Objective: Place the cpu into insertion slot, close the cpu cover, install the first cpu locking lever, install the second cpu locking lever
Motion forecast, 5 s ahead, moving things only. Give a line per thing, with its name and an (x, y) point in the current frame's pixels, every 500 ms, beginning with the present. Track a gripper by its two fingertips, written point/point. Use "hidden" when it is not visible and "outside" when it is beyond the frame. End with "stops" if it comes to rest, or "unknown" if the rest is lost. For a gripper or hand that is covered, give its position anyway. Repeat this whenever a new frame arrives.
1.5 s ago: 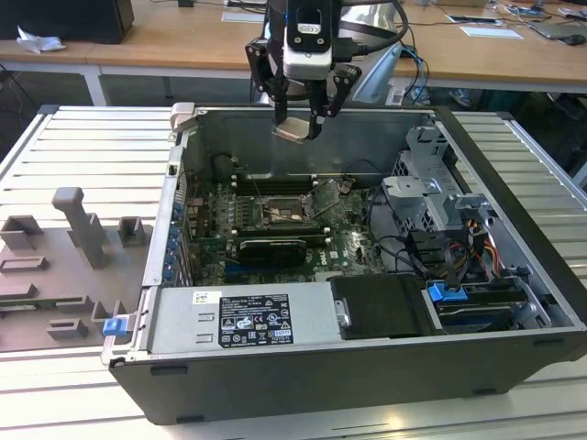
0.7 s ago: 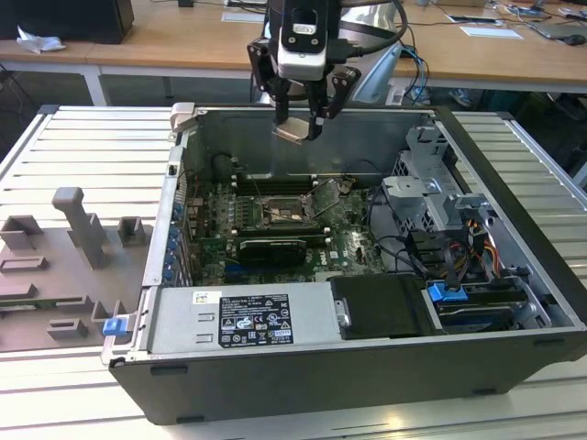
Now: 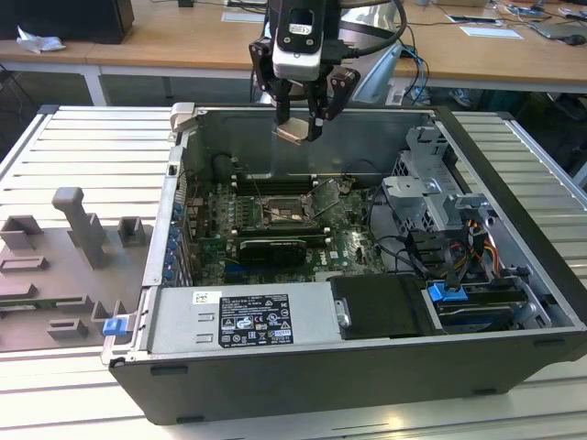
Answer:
gripper: (312, 142)/(285, 129) (312, 143)/(286, 129) (312, 144)/(286, 129) (312, 144)/(287, 129) (311, 145)/(288, 130) (311, 145)/(289, 130) (311, 147)/(291, 130) (311, 148)/(292, 130) (310, 149)/(294, 131) stops

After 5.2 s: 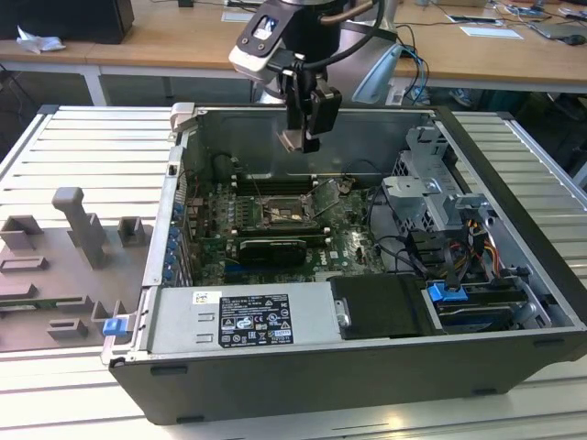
silver CPU chip: (295, 139) (296, 142) (296, 147) (296, 151) (296, 154) (296, 157) (296, 159) (296, 162) (296, 164) (296, 166) (296, 172)
gripper: (309, 155)/(296, 136) (308, 158)/(297, 139) (307, 162)/(298, 142) (306, 166)/(298, 147) (305, 170)/(298, 150) (305, 172)/(298, 152) (305, 174)/(298, 154) (304, 177)/(298, 157) (304, 180)/(298, 160) (304, 182)/(298, 162) (303, 185)/(297, 166)

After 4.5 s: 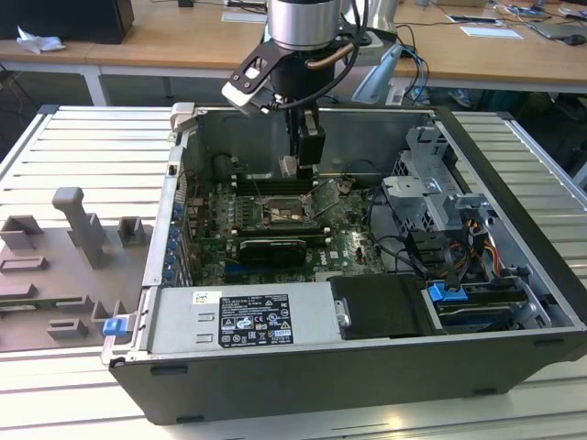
silver CPU chip: (296, 166) (296, 172) (295, 178) (294, 182) (294, 186) (292, 192) (290, 197) (289, 200) (288, 203) stops
gripper: (304, 182)/(298, 162) (303, 185)/(297, 166) (302, 192)/(297, 172) (302, 196)/(296, 176) (301, 199)/(296, 180) (299, 205)/(295, 186) (295, 211)/(292, 192) (293, 213)/(290, 194) (292, 216)/(289, 197) stops

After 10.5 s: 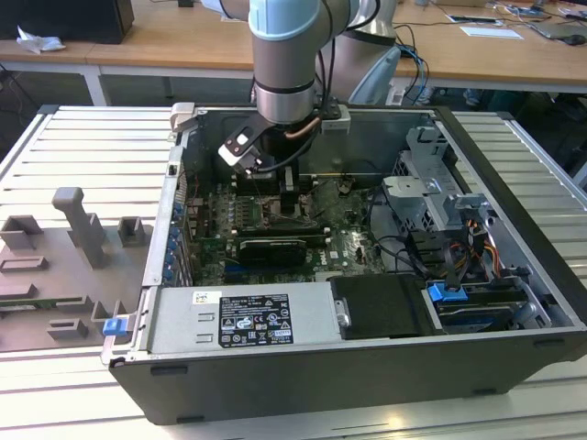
gripper: (288, 217)/(287, 203) (288, 211)/(287, 207) (288, 209)/(288, 208) (288, 208)/(288, 208) (288, 206)/(288, 206) (290, 206)/(290, 205) (291, 202)/(291, 202) (294, 201)/(294, 201) (296, 186)/(296, 186) (302, 184)/(301, 183) (309, 183)/(309, 183)

